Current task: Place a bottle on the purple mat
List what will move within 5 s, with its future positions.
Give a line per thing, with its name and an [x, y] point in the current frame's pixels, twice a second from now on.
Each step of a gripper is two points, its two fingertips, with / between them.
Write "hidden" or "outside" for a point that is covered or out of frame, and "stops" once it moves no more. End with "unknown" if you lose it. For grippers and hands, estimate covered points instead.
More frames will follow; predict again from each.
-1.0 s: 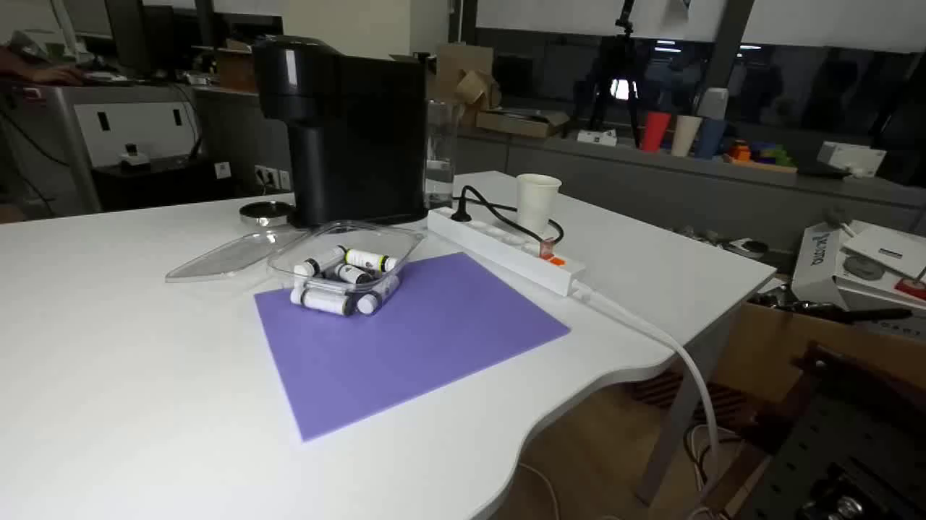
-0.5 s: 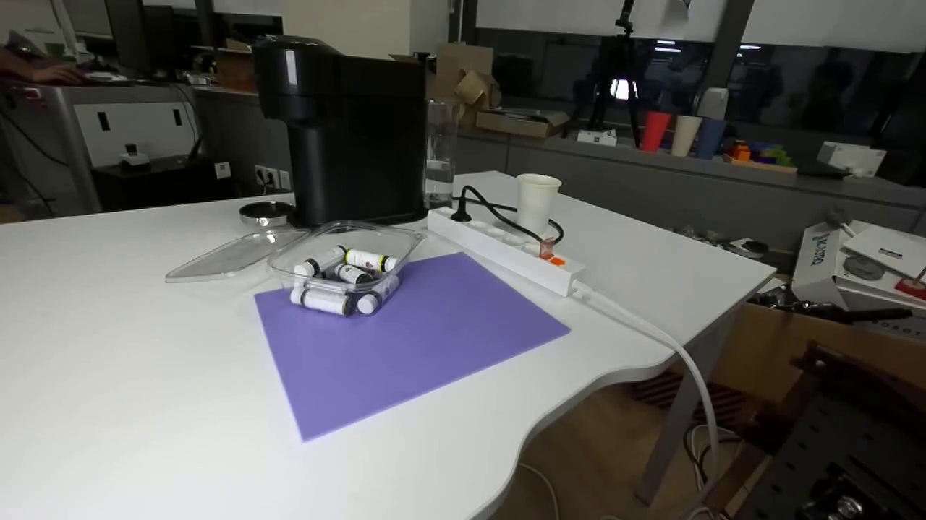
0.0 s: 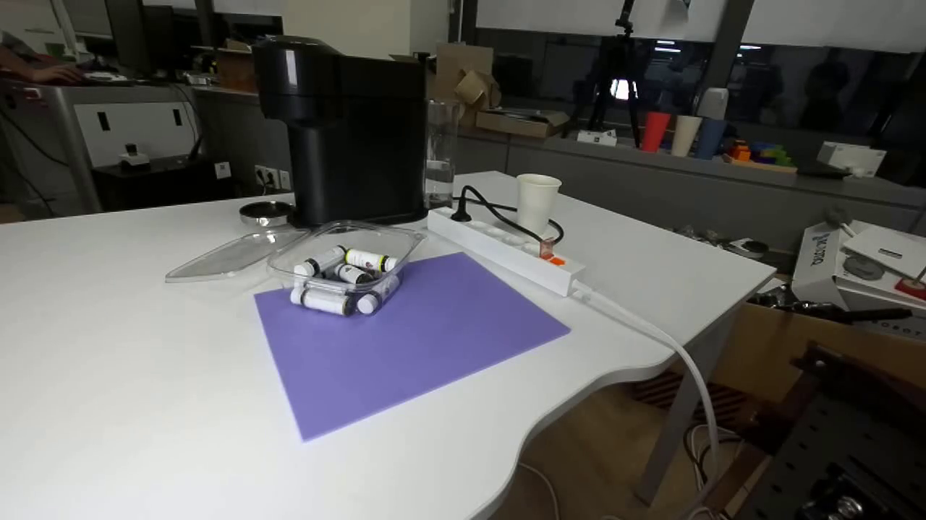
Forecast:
small white bottle with yellow label: [370, 260] [370, 260] [370, 260] [370, 260] [370, 260] [370, 260] [370, 260] [376, 249] [382, 237] [407, 236] [443, 242]
black robot gripper: outside [379, 13]/[446, 17] [369, 119]/[428, 111] [356, 183]/[412, 167] [365, 198]/[414, 179] [366, 243]/[403, 218] [366, 274]/[394, 246] [374, 261]/[395, 240] [382, 247]/[396, 233] [406, 245]/[419, 234] [442, 250]/[457, 239]

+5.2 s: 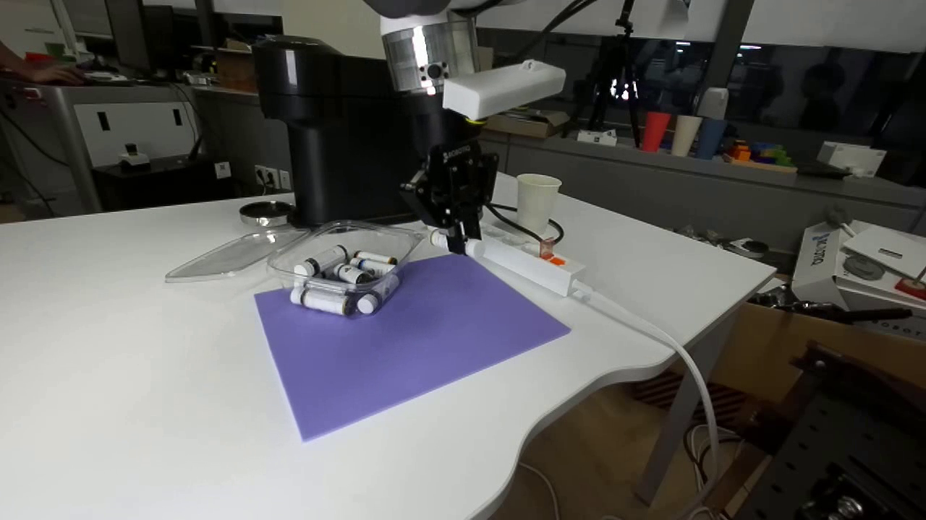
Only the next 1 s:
small white bottle with yellow label: [457, 244] [461, 273] [464, 301]
black robot gripper: [456, 253]/[472, 241] [454, 281]/[474, 269] [452, 310]/[476, 297]

